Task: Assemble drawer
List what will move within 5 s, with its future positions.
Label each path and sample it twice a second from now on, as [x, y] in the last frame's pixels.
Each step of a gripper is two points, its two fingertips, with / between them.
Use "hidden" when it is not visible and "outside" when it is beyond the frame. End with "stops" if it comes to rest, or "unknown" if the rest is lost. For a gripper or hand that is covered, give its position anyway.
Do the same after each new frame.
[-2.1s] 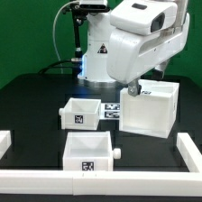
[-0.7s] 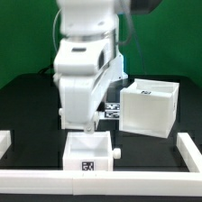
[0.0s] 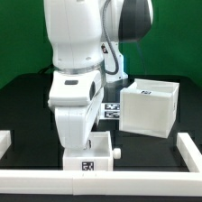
white drawer with knob: [89, 154] [63, 153] [45, 152] [40, 153] [34, 153] [31, 153] stops
gripper: [86, 149]/[92, 131] [85, 140]/[85, 138] [37, 141]/[38, 140] [38, 139]/[39, 137] [59, 102]/[69, 94] [65, 104]/[79, 94] [74, 100]/[98, 92] [82, 97]/[114, 94] [104, 93]/[138, 93] [97, 101]/[127, 101] [99, 100]/[129, 101]

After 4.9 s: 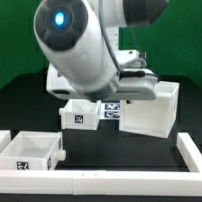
large white drawer housing: [149, 108] [149, 108] [149, 108] [149, 108] [151, 105] [151, 97] [150, 81] [156, 82] [150, 93] [143, 102] [140, 118]
gripper: [98, 100]/[128, 100] [104, 100]/[133, 104] [109, 103]/[136, 107] [113, 103]/[133, 106] [123, 103]/[125, 103] [127, 80]/[128, 80] [121, 69]/[123, 69] [128, 52]/[130, 52] [106, 73]/[108, 73] [106, 82]/[108, 81] [109, 94]/[110, 93]

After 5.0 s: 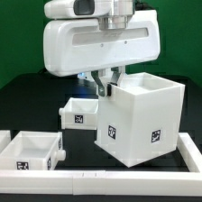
large white drawer housing: [140, 118] [149, 124] [138, 128] [152, 131] [160, 133] [164, 135] [166, 136] [166, 138] stops
gripper: [109, 94]/[110, 93] [130, 106]/[131, 105] [128, 109]/[129, 108] [155, 114]/[155, 113] [151, 118]/[151, 117] [159, 127]/[159, 126] [159, 127]/[159, 126] [160, 133]/[158, 122] [153, 118]/[147, 102] [143, 107]/[139, 92] [82, 111]/[88, 95]

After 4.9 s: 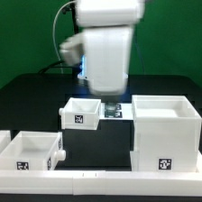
white drawer with knob: [31, 153] [31, 153] [31, 153] [31, 153] [31, 153] [31, 153] [31, 153] [27, 151] [32, 147] [39, 142] [44, 140]
gripper: [101, 110]/[103, 95] [73, 112]/[83, 97] [30, 137]/[42, 118] [27, 135]/[40, 117] [27, 140]/[39, 123] [39, 150]/[50, 134] [41, 146]/[47, 137] [44, 140]/[45, 139] [60, 137]/[61, 137] [65, 138]/[67, 138] [69, 139]/[71, 139]

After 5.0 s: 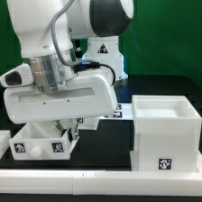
white drawer with knob: [44, 140] [55, 139] [56, 141] [56, 144] [61, 149] [63, 151] stops
gripper: [69, 139]/[71, 139] [68, 142]/[69, 143] [70, 145]/[70, 145] [52, 155]/[52, 156] [57, 152]/[54, 160] [57, 130]/[63, 141] [55, 130]/[76, 134] [44, 130]/[79, 122] [47, 131]/[81, 119] [54, 129]/[76, 115] [56, 134]/[65, 120]

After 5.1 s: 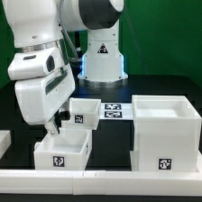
white drawer with knob: [63, 151] [63, 151] [61, 150] [67, 149] [82, 148] [100, 148] [114, 148] [118, 150] [122, 152] [125, 153] [125, 153]
gripper: [55, 134]/[65, 121] [60, 147]/[68, 131] [60, 146]/[66, 136] [63, 141]/[64, 140] [84, 141]/[85, 140] [92, 138]/[93, 137] [105, 141]/[105, 140] [110, 145]/[110, 144] [111, 147]/[111, 146] [113, 147]/[113, 146] [113, 147]/[113, 146]

